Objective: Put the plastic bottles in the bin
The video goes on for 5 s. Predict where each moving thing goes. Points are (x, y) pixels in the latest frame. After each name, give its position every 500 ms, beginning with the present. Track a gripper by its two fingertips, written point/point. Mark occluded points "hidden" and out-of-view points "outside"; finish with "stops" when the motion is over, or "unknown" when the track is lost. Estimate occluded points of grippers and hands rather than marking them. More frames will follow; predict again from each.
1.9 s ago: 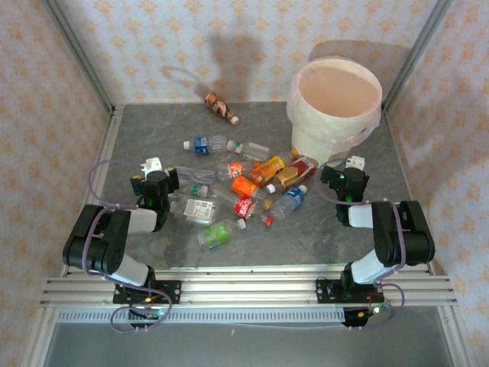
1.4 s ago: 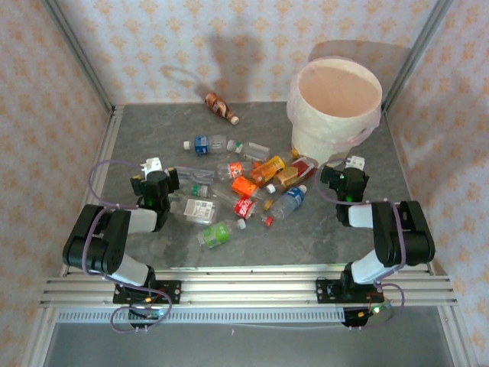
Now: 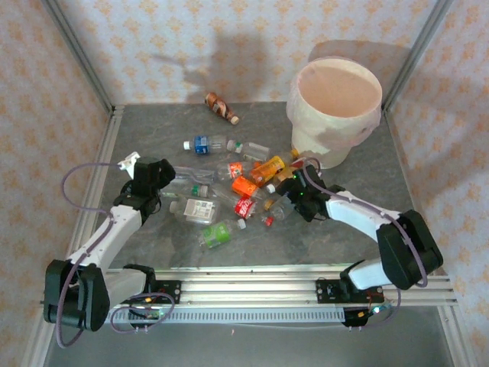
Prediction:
blue-label water bottle: (288, 203) (288, 203) (298, 204) (295, 165) (292, 125) (316, 74) (316, 76) hidden hidden hidden hidden
robot's left gripper: (139, 182)/(162, 166) (143, 185)/(164, 168) (141, 187)/(162, 168) (140, 189)/(159, 169) (142, 188)/(161, 167) (144, 189)/(163, 168) (144, 195)/(163, 174) (150, 201)/(167, 179) (155, 201)/(170, 179) (159, 207)/(171, 182) (158, 196)/(169, 174)
robot's right gripper: (282, 191)/(300, 209) (281, 198)/(297, 213) (290, 201)/(303, 213) (295, 193)/(307, 201) (281, 138)/(293, 140) (306, 71)/(319, 75) (307, 81)/(319, 83) (304, 83)/(318, 91) (308, 81)/(326, 94) (323, 82)/(345, 91) (305, 121)/(331, 113)

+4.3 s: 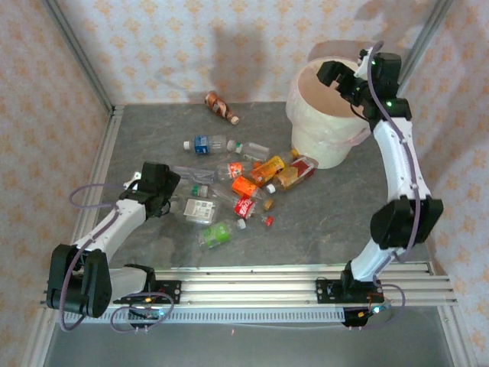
clear bottle with green neck band: (184, 190) (184, 189) (184, 188) (185, 186) (185, 178) (185, 161) (218, 136) (243, 130) (260, 130) (265, 131) (279, 119)
robot's left gripper: (159, 203)/(171, 179) (157, 198)/(170, 173) (159, 194)/(169, 173) (164, 189)/(171, 173) (165, 182)/(171, 170) (157, 151)/(166, 140) (196, 115)/(207, 108) (238, 108)/(248, 104) (246, 109)/(256, 105) (239, 113)/(259, 105) (182, 115)/(205, 100)
robot's right gripper: (320, 71)/(340, 84) (306, 111)/(331, 107) (305, 127)/(331, 118) (303, 133)/(328, 124) (302, 133)/(327, 124) (299, 131)/(324, 122) (267, 134)/(289, 124) (242, 138)/(259, 130) (244, 131)/(257, 127) (250, 133)/(261, 128) (265, 116)/(279, 111)

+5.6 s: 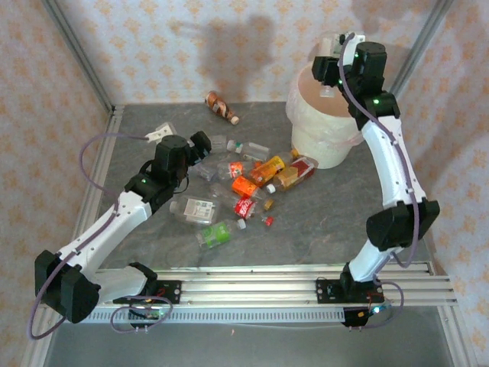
clear bottle with green neck band: (329, 64) (336, 79) hidden hidden hidden hidden hidden hidden hidden hidden hidden
red and gold label bottle: (293, 174) (293, 174) (293, 174) (293, 174) (293, 174) (293, 174) (293, 174) (297, 177) (302, 180) (307, 183) (309, 184)
robot's left gripper: (176, 151)/(201, 136) (173, 152)/(199, 139) (176, 155)/(202, 143) (175, 157)/(201, 144) (175, 161)/(199, 146) (178, 166)/(201, 150) stops
robot's right gripper: (318, 60)/(334, 60) (322, 76)/(338, 76) (320, 89)/(336, 89) (320, 88)/(338, 90) (315, 83)/(342, 87) (296, 143)/(317, 159) (285, 166)/(302, 185) (290, 177)/(306, 197) (290, 175)/(312, 189) (296, 184)/(318, 198) (299, 189)/(318, 197)

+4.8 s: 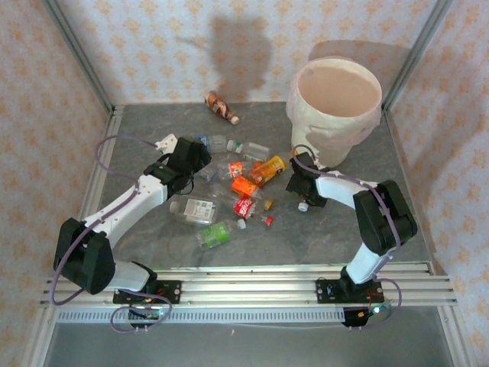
red and gold label bottle: (308, 183) (309, 184) (300, 179) (290, 145) (301, 104) (332, 63) (352, 79) (363, 83) hidden hidden hidden
robot's left gripper: (176, 168)/(199, 152) (176, 168)/(200, 152) (180, 167)/(202, 151) (181, 168)/(203, 151) (179, 168)/(201, 151) (182, 155)/(208, 143) (184, 172)/(208, 159) (183, 177)/(205, 162) (177, 180)/(200, 165) (167, 189)/(189, 171) (166, 216)/(183, 193)
robot's right gripper: (296, 187)/(318, 197) (303, 190)/(318, 195) (290, 186)/(306, 190) (279, 161)/(294, 162) (277, 107)/(294, 107) (317, 75)/(336, 76) (342, 90)/(361, 90) (351, 93)/(373, 92) (352, 89)/(378, 89) (344, 77)/(375, 81) (332, 68)/(363, 76)

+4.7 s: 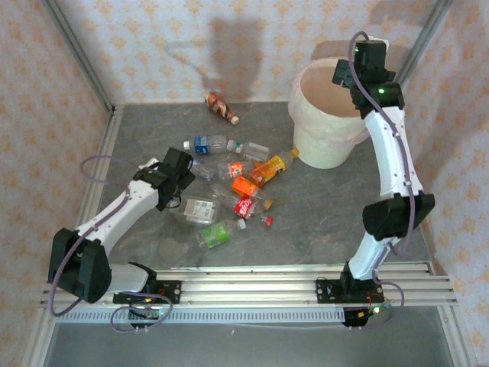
square clear bottle with white label: (196, 209) (196, 209) (196, 209) (195, 208) (193, 203) (198, 169) (213, 143) (232, 126) (247, 116) (254, 117) (281, 110)
robot's left gripper: (162, 198)/(182, 177) (170, 219)/(184, 195) (177, 220)/(187, 194) (181, 219)/(190, 195) (179, 211)/(188, 190) (166, 172)/(181, 154) (214, 113)/(233, 104) (228, 105)/(246, 98) (228, 103)/(246, 96) (239, 103)/(259, 96) (227, 110)/(249, 101)
robot's right gripper: (346, 69)/(379, 77) (321, 74)/(351, 80) (318, 81)/(347, 85) (315, 86)/(344, 89) (314, 88)/(342, 90) (305, 93)/(330, 94) (264, 118)/(282, 108) (241, 135)/(258, 123) (234, 134)/(245, 129) (248, 135)/(260, 129) (272, 130)/(285, 124)

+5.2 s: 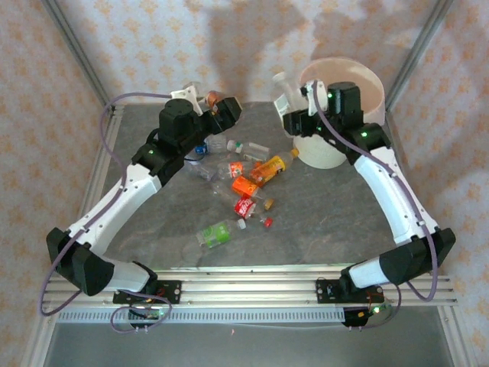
square clear bottle with white label: (294, 104) (325, 63) (354, 70) (350, 90) hidden hidden hidden hidden hidden hidden hidden
lime-green label bottle: (220, 233) (220, 233) (220, 233) (220, 233) (220, 233) (220, 233) (220, 233) (220, 233) (220, 234) (220, 233) (215, 206)
robot's left gripper: (213, 112)/(236, 102) (199, 128)/(224, 116) (194, 133)/(219, 120) (190, 140)/(215, 127) (190, 142)/(215, 129) (190, 147)/(215, 132) (191, 150)/(215, 135) (180, 164)/(202, 145) (169, 173)/(189, 153) (165, 178)/(184, 158) (166, 179)/(185, 158)
robot's right gripper: (285, 118)/(300, 113) (316, 78)/(334, 76) (341, 84)/(358, 86) (333, 102)/(349, 105) (336, 94)/(362, 100) (334, 89)/(363, 97) (288, 118)/(313, 112) (243, 216)/(253, 195) (222, 240)/(217, 216) (220, 241)/(216, 224) (215, 215)/(215, 200)

